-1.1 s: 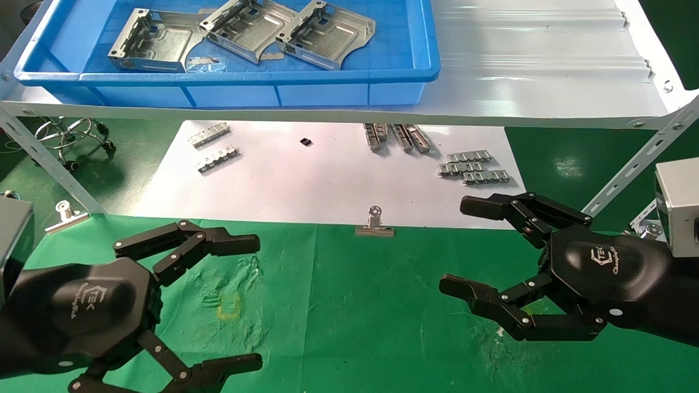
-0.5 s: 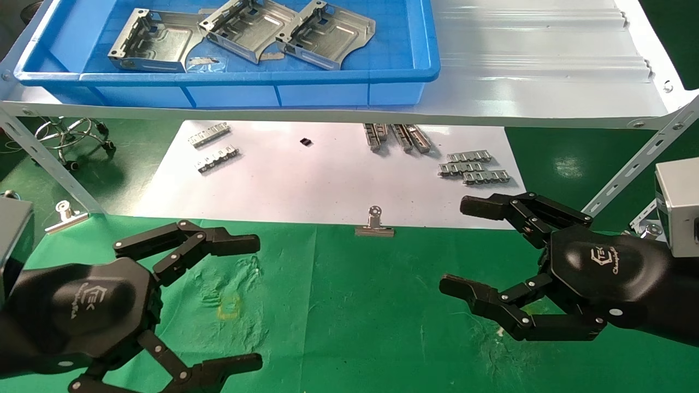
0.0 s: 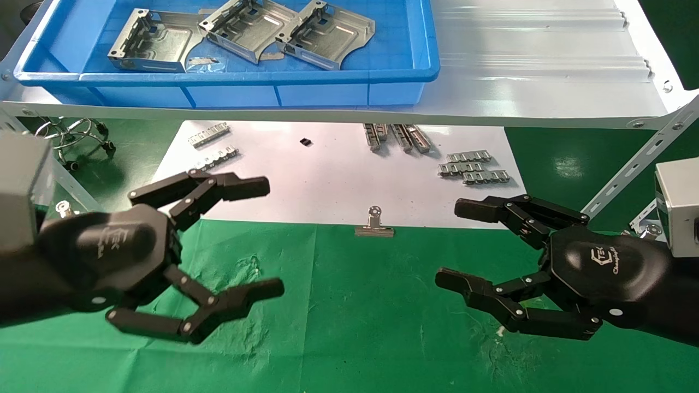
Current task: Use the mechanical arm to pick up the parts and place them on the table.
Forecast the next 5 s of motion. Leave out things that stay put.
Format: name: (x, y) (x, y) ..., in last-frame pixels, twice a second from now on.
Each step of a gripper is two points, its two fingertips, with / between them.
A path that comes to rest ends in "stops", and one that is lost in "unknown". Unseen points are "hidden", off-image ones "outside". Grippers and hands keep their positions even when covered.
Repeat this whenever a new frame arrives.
silver metal bracket: (156, 40) (156, 40) (156, 40) (156, 40) (156, 40) (155, 40) (151, 38) (147, 37) (167, 42) (189, 83) (209, 248)
robot's left gripper: (260, 274)/(251, 196) (266, 120)/(238, 76) (221, 44)/(184, 15) (190, 22)/outside (170, 22)/(127, 1) (162, 35)/(123, 17) (154, 34)/(130, 23) (140, 14)/(131, 9) outside (202, 34)/(198, 24) (234, 225)/(235, 215)
robot's right gripper: (414, 275)/(430, 206) (408, 259)/(419, 215) (407, 242)/(410, 228) stops

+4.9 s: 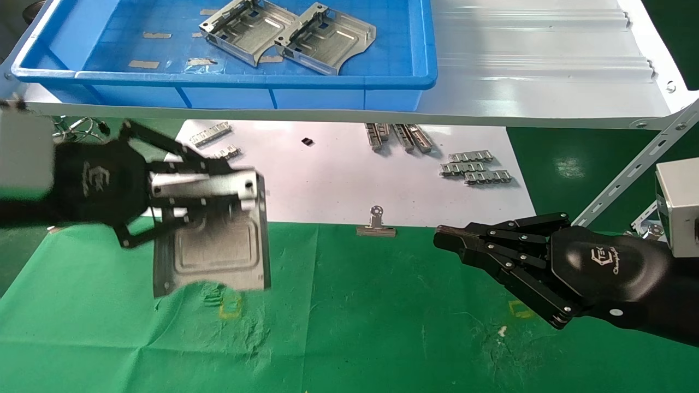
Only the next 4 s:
silver metal bracket: (211, 231) (201, 314) (215, 317) stops
robot's left gripper: (234, 193)/(233, 183) (228, 287)/(230, 278) (233, 299)/(234, 292) (237, 298)/(239, 290) (234, 301)/(237, 279) (234, 320)/(237, 272) (242, 327)/(242, 262) (247, 335)/(245, 260) (242, 353)/(243, 265)
robot's right gripper: (407, 236)/(408, 233) (407, 236)/(408, 233) (407, 236)/(408, 233) (407, 236)/(408, 233) (407, 236)/(408, 233) (407, 237)/(409, 232) (406, 245)/(412, 225) (409, 264)/(422, 212) (415, 277)/(431, 205)

